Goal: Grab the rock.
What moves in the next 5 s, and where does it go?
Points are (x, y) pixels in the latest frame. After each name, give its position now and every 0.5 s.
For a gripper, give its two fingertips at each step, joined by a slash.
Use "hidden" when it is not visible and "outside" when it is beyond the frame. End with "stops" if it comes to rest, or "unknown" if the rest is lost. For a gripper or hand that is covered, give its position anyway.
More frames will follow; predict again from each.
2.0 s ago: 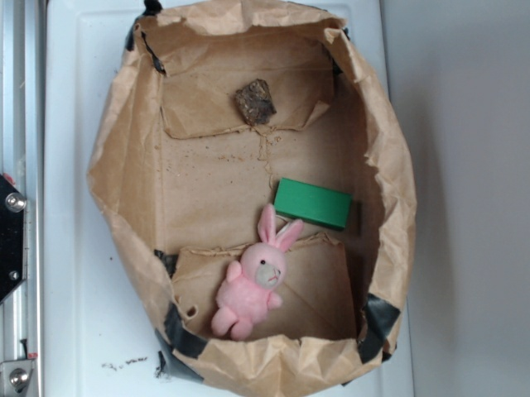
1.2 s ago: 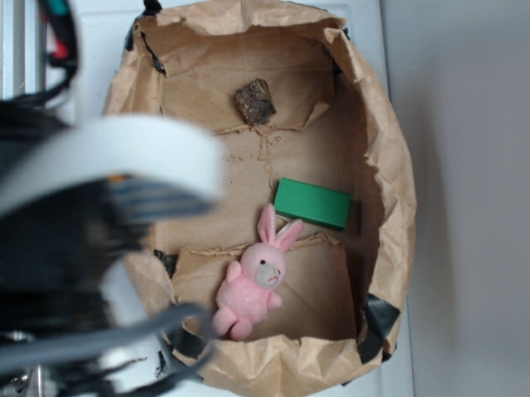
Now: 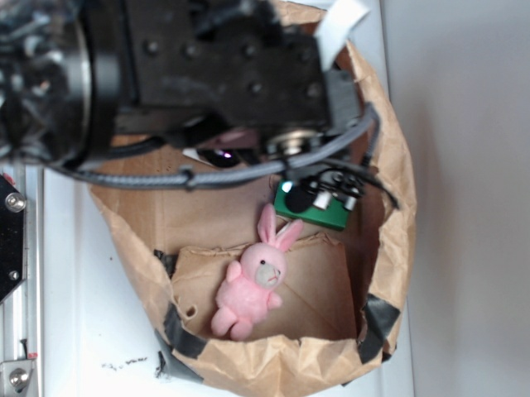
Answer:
robot gripper: (234, 152)/(282, 177) (224, 130)/(272, 152) (215, 115)/(264, 135) (219, 116)/(268, 133) (230, 118)/(278, 134) (259, 118)/(308, 132) (287, 118)/(339, 129) (283, 119)/(330, 129) (263, 100)/(313, 108) (262, 102)/(312, 109) (252, 102)/(302, 110)

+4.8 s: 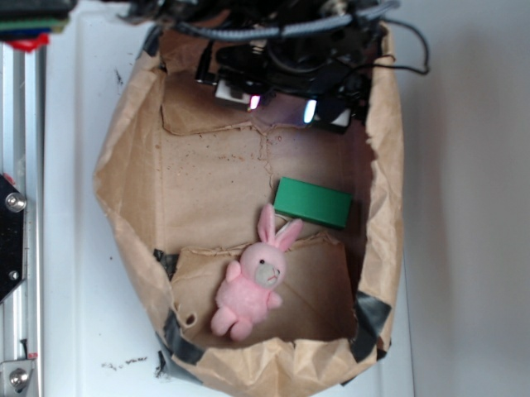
brown rock: hidden hidden hidden (260, 85) (262, 86) (264, 87) (263, 100) hidden hidden hidden (221, 201)
robot gripper: (257, 103)/(306, 112) (245, 99)/(294, 106) (232, 95)/(282, 101) (225, 92)/(273, 96) (234, 90)/(276, 95) (243, 89)/(279, 94) (247, 99)/(277, 107) (235, 106)/(259, 125) (217, 100)/(234, 131) (208, 137)/(216, 173) (214, 183)/(222, 221)

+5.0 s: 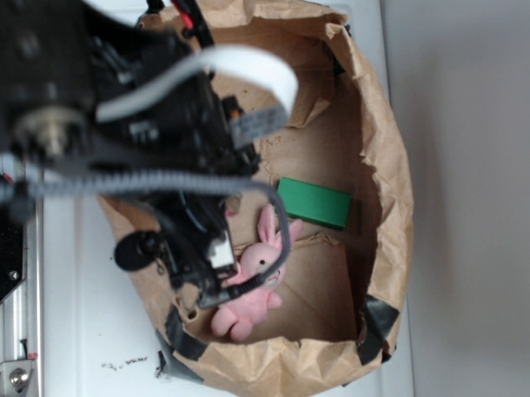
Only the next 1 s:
robot gripper: (214, 183)/(222, 221) (256, 180)/(264, 221) (281, 178)/(288, 220)

